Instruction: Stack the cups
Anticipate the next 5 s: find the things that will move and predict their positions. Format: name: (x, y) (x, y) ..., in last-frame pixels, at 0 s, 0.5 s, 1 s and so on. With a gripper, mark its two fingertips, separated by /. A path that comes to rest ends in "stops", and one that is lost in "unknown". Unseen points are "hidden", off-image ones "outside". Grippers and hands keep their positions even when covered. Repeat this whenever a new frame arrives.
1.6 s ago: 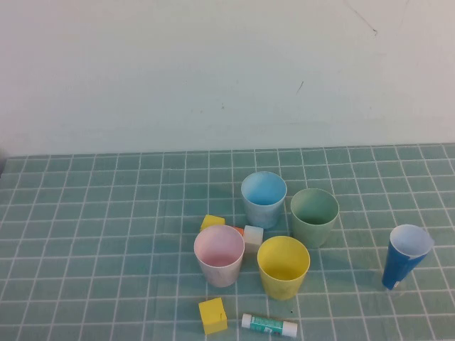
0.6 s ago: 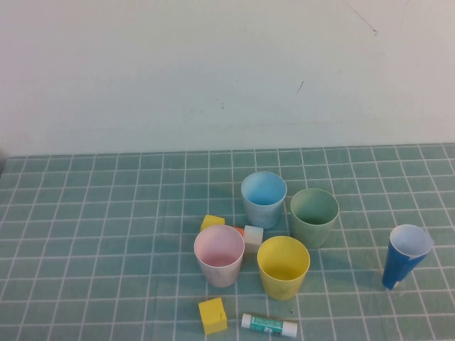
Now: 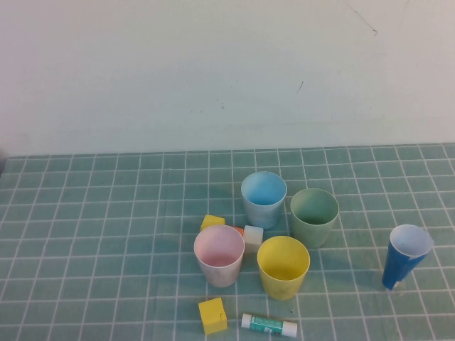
pink cup: (219, 255) (219, 255) (219, 255) (219, 255) (219, 255) (219, 255) (219, 255) (215, 247) (265, 224) (280, 249) (285, 259)
robot's left gripper: outside outside outside outside (50, 245)/(50, 245) (160, 222)/(183, 234) (197, 244)/(220, 254) (216, 250)/(217, 251) (255, 220)/(255, 220) (282, 253)/(282, 254) (269, 242)/(287, 255)

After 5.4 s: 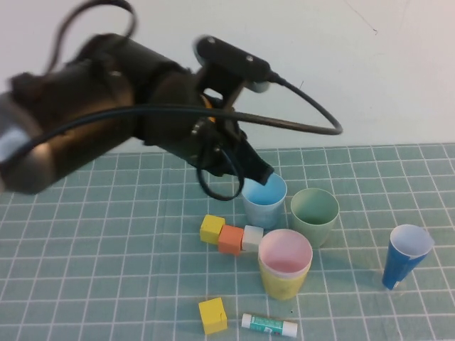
light blue cup: (264, 199) (264, 199) (264, 199) (264, 199) (263, 198) (265, 186) (288, 137) (308, 167) (317, 186) (319, 184) (321, 183)
green cup: (314, 217) (314, 217) (314, 217) (314, 217) (314, 217) (314, 217) (314, 217) (314, 217) (315, 211) (316, 200) (318, 190)
robot's left gripper: (252, 167)/(253, 168) (163, 234)/(163, 234) (102, 299)/(102, 299) (93, 309)/(93, 309) (91, 311)/(92, 311) (89, 316)/(89, 316) (86, 321)/(86, 321) (84, 311)/(84, 311) (84, 311)/(84, 311) (85, 310)/(85, 310) (86, 329)/(86, 329)
robot's right gripper: outside outside (356, 155)/(356, 155) (286, 163)/(297, 149) (264, 190)/(280, 174) (271, 174)/(272, 173) (288, 81)/(289, 81) (321, 164)/(322, 164) (334, 185)/(341, 180) (319, 212)/(339, 201) (324, 186)/(326, 184)

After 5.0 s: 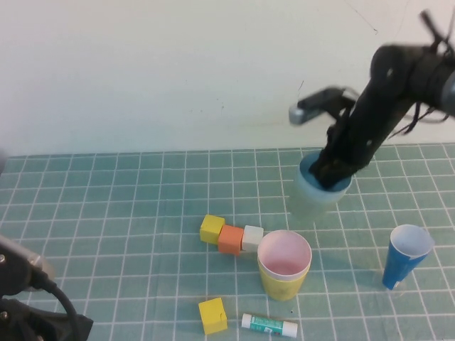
light blue cup: (321, 183) (294, 183) (286, 219) (285, 249) stops
green cup: (318, 190) (291, 192) (285, 228) (285, 256) stops
robot's left gripper: (86, 329)/(86, 329) (91, 315)/(91, 315) (89, 340)/(89, 340) (93, 335)/(93, 335) (51, 311)/(51, 311) (47, 309)/(47, 310) stops
robot's right gripper: (324, 186)/(326, 184) (296, 175)/(298, 172) (292, 215)/(294, 213) (289, 219)/(299, 207) (324, 165)/(325, 164) outside outside outside outside outside outside

